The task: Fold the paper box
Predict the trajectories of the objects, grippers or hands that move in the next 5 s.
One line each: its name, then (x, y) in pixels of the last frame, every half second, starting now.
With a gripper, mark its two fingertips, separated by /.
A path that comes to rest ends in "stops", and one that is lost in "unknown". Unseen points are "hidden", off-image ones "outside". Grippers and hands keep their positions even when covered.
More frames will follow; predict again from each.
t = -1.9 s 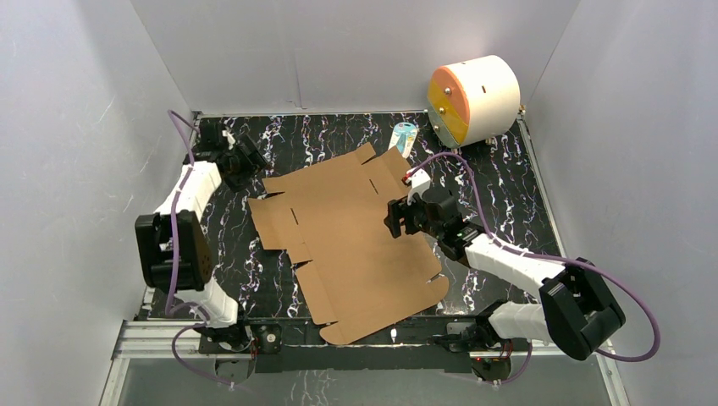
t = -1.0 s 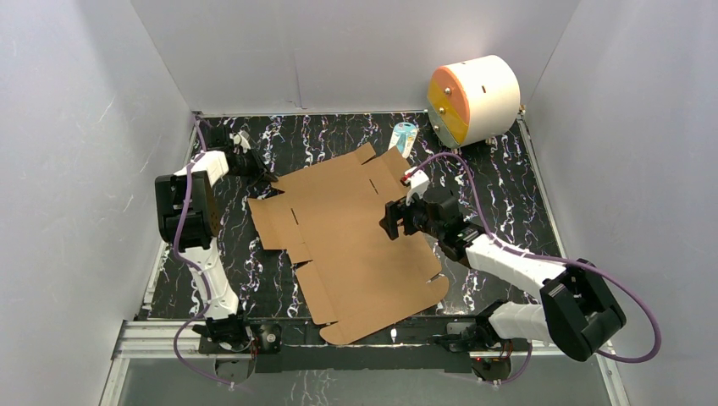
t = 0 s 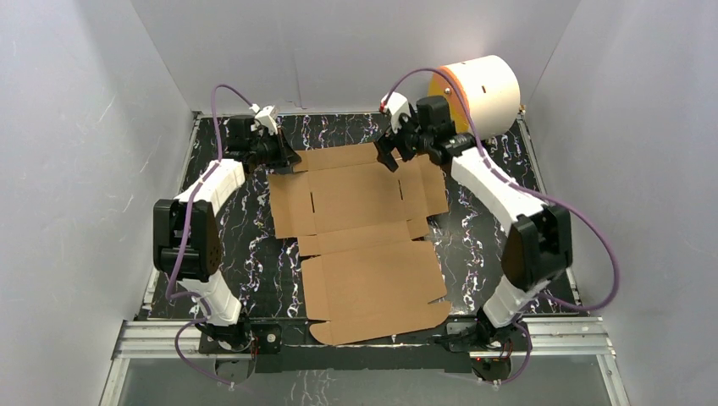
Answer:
brown cardboard box: (361, 241) (367, 244) (368, 246) (364, 244) (356, 242) (352, 243) (348, 243) (347, 242) (352, 238) stops
robot's left gripper: (300, 159)/(301, 159) (309, 160)/(311, 160) (311, 159)/(313, 159) (308, 155)/(311, 156) (298, 163)/(306, 161) (310, 215)/(318, 212) (325, 249)/(332, 247) (332, 244)/(337, 242) (334, 231)/(340, 229) (319, 230)/(329, 227) (313, 252)/(323, 247)
robot's right gripper: (377, 159)/(396, 138) (371, 155)/(381, 132) (369, 160)/(374, 142) (371, 156)/(371, 156) (371, 156)/(371, 156) (363, 160)/(363, 160) (360, 164)/(360, 164) (355, 173)/(355, 173) (358, 182)/(358, 182) (366, 180)/(366, 180) (367, 179)/(367, 179)

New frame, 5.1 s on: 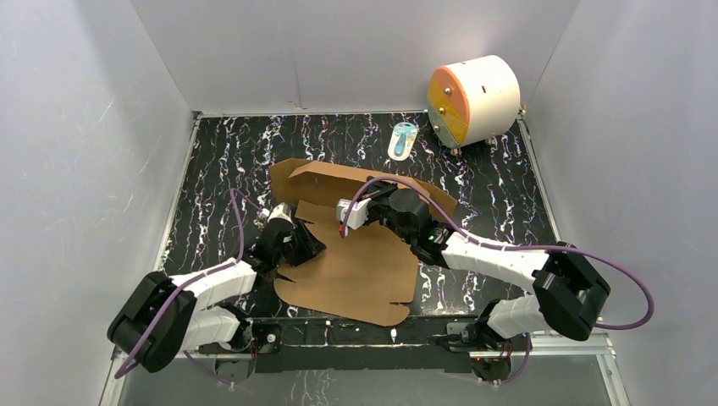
robot's left gripper: (315, 250)/(324, 245) (320, 237)/(330, 233) (295, 213)/(306, 205) (292, 206)/(300, 196) (301, 200)/(307, 194) (314, 202)/(320, 198) (311, 210)/(319, 205) (289, 199)/(300, 193) (278, 178)/(289, 170) (297, 181)/(304, 176) (291, 182)/(303, 176)

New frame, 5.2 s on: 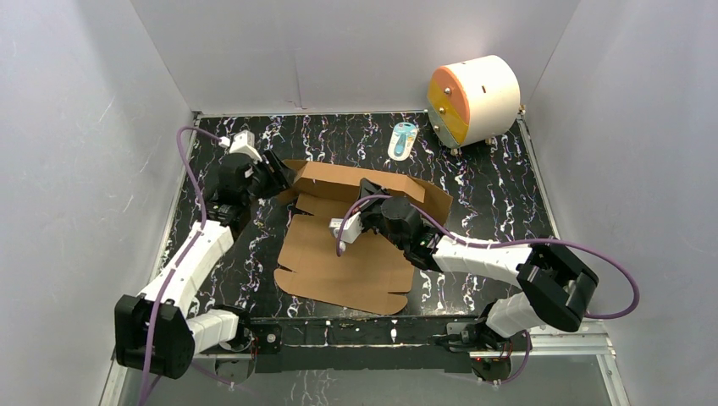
robot's left gripper: (279, 178)/(294, 172) (253, 172)/(274, 170) (275, 176)/(281, 176) (277, 178)/(279, 178) (295, 195)/(298, 195) (301, 207)/(308, 206) (294, 197)/(311, 196) (253, 173)/(272, 170) (265, 189)/(283, 187) (282, 194)/(300, 196) (290, 193)/(308, 197)

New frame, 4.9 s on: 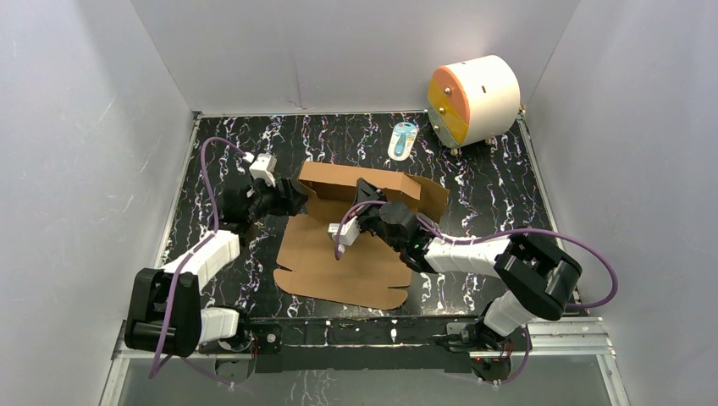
brown cardboard box: (355, 232) (353, 231) (350, 231) (347, 230) (345, 231) (343, 231) (341, 231) stops
robot's left gripper: (289, 193)/(307, 196) (290, 192)/(307, 195) (297, 190)/(310, 193) (298, 190)/(308, 191) (297, 186)/(306, 185) (295, 184)/(304, 181) (293, 185)/(302, 180) (289, 188)/(299, 179) (281, 186)/(298, 178) (279, 186)/(297, 181) (283, 180)/(296, 178)
robot's right gripper: (357, 181)/(357, 181) (355, 182)/(355, 182) (351, 183)/(351, 183) (348, 181)/(348, 181) (348, 182)/(348, 182) (347, 183)/(347, 183) (345, 184)/(345, 184) (342, 186)/(342, 186) stops

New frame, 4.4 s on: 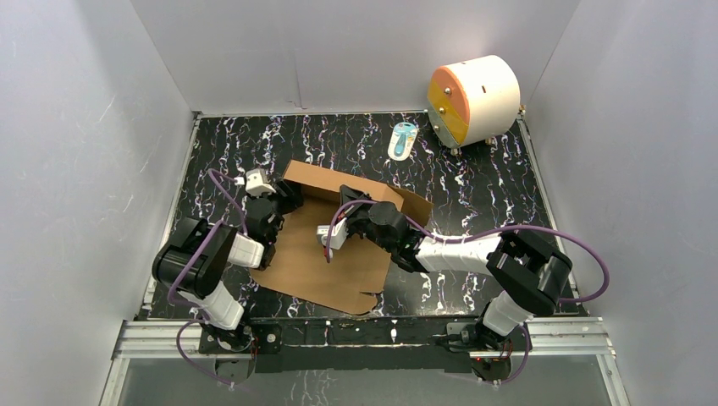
brown cardboard box: (337, 233) (337, 233) (337, 232) (337, 233) (336, 234) (335, 238) (335, 238) (339, 243) (344, 248) stops
robot's left gripper: (279, 187)/(297, 181) (284, 180)/(296, 178) (284, 177)/(296, 175) (288, 174)/(298, 171) (282, 177)/(292, 173) (268, 183)/(287, 177) (264, 202)/(287, 192) (253, 182)/(282, 169) (264, 176)/(288, 163) (283, 172)/(302, 159) (306, 175)/(324, 164)
robot's right gripper: (341, 187)/(341, 187) (341, 188)/(341, 188) (341, 187)/(341, 187) (343, 186)/(343, 186) (341, 186)/(341, 186) (338, 188)/(338, 188) (340, 186)/(340, 186) (344, 190)/(344, 186) (356, 199)/(366, 176) (369, 210)/(387, 186) (401, 233)/(423, 214)

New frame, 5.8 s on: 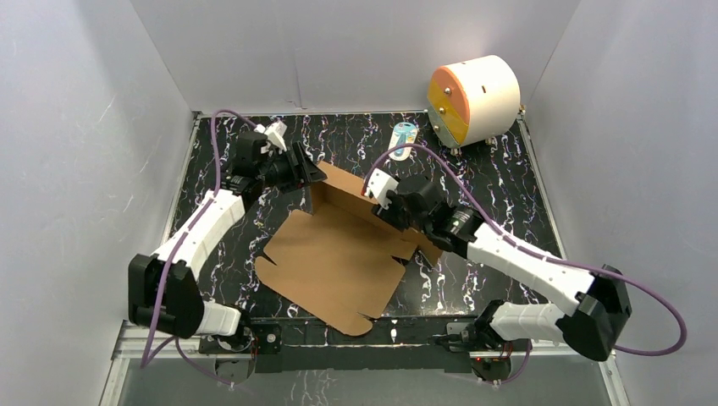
brown cardboard box: (341, 248) (333, 235) (332, 234) (332, 234) (330, 234) (325, 232) (322, 230) stops
robot's left gripper: (310, 182)/(326, 176) (284, 197)/(303, 189) (266, 200)/(292, 189) (262, 172)/(288, 161) (271, 171)/(293, 162) (269, 184)/(289, 174) (259, 190)/(281, 180) (275, 201)/(295, 197) (314, 225)/(334, 224) (337, 225)/(360, 230) (350, 217)/(377, 226)
robot's right gripper: (388, 210)/(398, 195) (359, 194)/(365, 171) (367, 183)/(386, 160) (376, 190)/(399, 186) (369, 183)/(387, 185) (361, 178)/(372, 179) (361, 169)/(376, 167) (394, 184)/(417, 173) (404, 193)/(423, 183) (405, 186)/(409, 183) (402, 188)/(402, 188)

